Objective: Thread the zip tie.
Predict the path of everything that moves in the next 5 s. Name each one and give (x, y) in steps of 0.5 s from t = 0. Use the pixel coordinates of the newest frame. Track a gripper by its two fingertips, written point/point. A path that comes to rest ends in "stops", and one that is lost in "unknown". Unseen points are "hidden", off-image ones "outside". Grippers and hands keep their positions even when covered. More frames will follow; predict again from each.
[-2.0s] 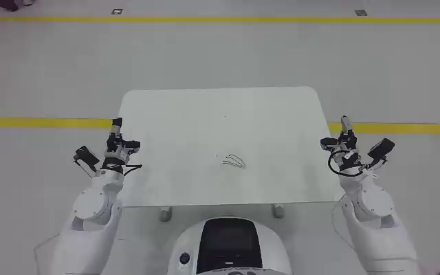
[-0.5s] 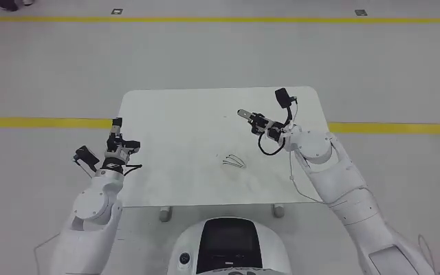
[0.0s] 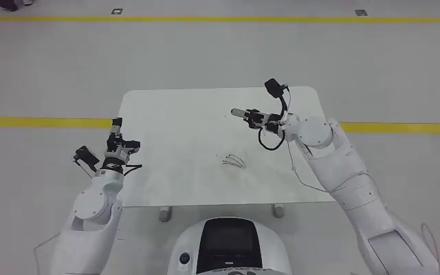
robot's right gripper: (231, 110)/(251, 120) (223, 117)/(244, 122) (223, 117)/(244, 122) (220, 138)/(247, 131) (218, 150)/(245, 137) (214, 168)/(235, 144) (217, 169)/(237, 143) (219, 174)/(236, 147) (217, 178)/(233, 150) (215, 174)/(232, 146) (220, 170)/(234, 146)

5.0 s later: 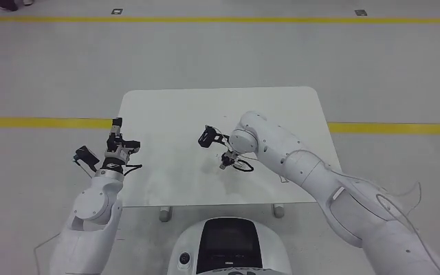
robot's right gripper: (220, 170)/(234, 146) (226, 166)/(230, 159) (229, 166)/(231, 163) (229, 167)/(231, 164) (230, 167)/(232, 165) (230, 166)/(230, 166) (229, 166)/(232, 162) (229, 168)/(233, 163) (231, 165)/(231, 165) (231, 162)/(231, 162) (230, 157)/(230, 156)

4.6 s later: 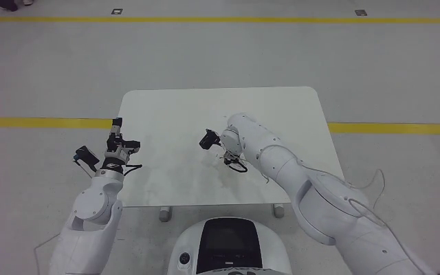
black zip tie: (229, 159) (226, 156) (224, 152) (221, 147) (215, 137) (209, 127) (206, 120) (207, 117) (208, 112) stops
robot's left gripper: (133, 143)/(116, 119) (133, 143)/(116, 119) (133, 143)/(116, 119) (133, 143)/(116, 119) (133, 143)/(116, 119) (133, 143)/(116, 119) (133, 143)/(116, 119) (133, 143)/(116, 119) (133, 143)/(116, 119) (133, 143)/(116, 119) (131, 135)/(133, 119)
robot's right gripper: (230, 162)/(230, 161) (229, 155)/(230, 155) (228, 155)/(229, 154) (219, 149)/(219, 149) (208, 141)/(208, 141) (206, 132)/(206, 132) (205, 119)/(205, 119) (209, 114)/(209, 114) (209, 113)/(209, 113) stops

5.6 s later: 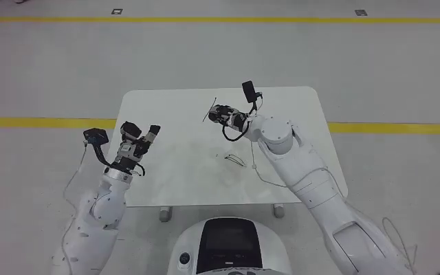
black zip tie: (210, 109) (210, 111) (204, 109) (200, 109) (196, 110) (195, 114) (193, 117) (191, 119) stops
robot's left gripper: (131, 125)/(157, 127) (132, 123)/(169, 136) (137, 114)/(176, 139) (137, 111)/(176, 138) (152, 107)/(179, 139) (156, 106)/(182, 139) (159, 104)/(182, 137) (165, 103)/(185, 137) (165, 102)/(185, 136) (169, 105)/(185, 136) (181, 118)/(184, 124)
robot's right gripper: (210, 109)/(210, 109) (210, 110)/(210, 111) (205, 109)/(205, 109) (203, 110)/(203, 110) (196, 110)/(196, 110) (196, 114)/(196, 114) (195, 115)/(195, 115) (192, 118)/(192, 119) stops

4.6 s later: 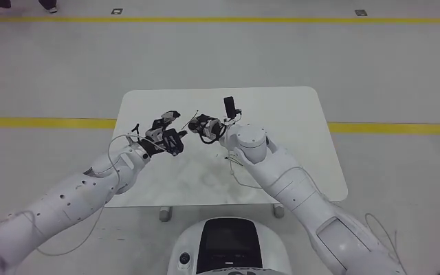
black zip tie: (190, 120) (189, 120) (188, 120) (186, 120) (188, 120) (188, 120) (188, 120) (181, 120) (175, 117) (177, 110) (179, 102)
robot's left gripper: (172, 108)/(185, 133) (181, 118)/(185, 125) (183, 122)/(184, 123) (182, 122)/(182, 123) (184, 123)/(184, 124) (184, 123)/(184, 124) (184, 123)/(184, 124) (174, 122)/(175, 122) (168, 124)/(168, 124) (174, 115)/(174, 115) (178, 110)/(178, 110)
robot's right gripper: (190, 119)/(190, 120) (189, 119)/(189, 119) (189, 120)/(189, 120) (192, 106)/(199, 126) (193, 101)/(203, 131) (193, 101)/(203, 131) (193, 101)/(203, 131) (200, 99)/(209, 128) (206, 100)/(214, 130) (215, 104)/(222, 131) (217, 104)/(223, 131)

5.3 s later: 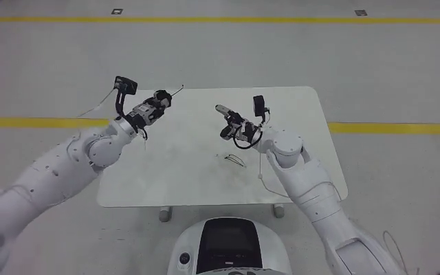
black zip tie: (175, 93) (173, 95) (172, 97) (168, 114) (170, 128) (174, 134) (178, 139) (180, 142) (181, 144) stops
robot's left gripper: (170, 95)/(170, 95) (168, 92)/(168, 92) (163, 98)/(163, 98) (152, 115)/(152, 115) (160, 131)/(160, 131) (162, 133)/(162, 133) (168, 141)/(167, 141) (169, 144)/(169, 143) (169, 146)/(169, 146) (170, 147)/(170, 146) (173, 151)/(168, 143)
robot's right gripper: (217, 104)/(223, 131) (217, 104)/(223, 131) (217, 104)/(223, 131) (217, 104)/(223, 131) (215, 109)/(215, 138) (208, 118)/(206, 149) (204, 121)/(199, 154) (202, 124)/(195, 152) (193, 136)/(191, 148) (192, 144)/(191, 144) (193, 142)/(193, 143)

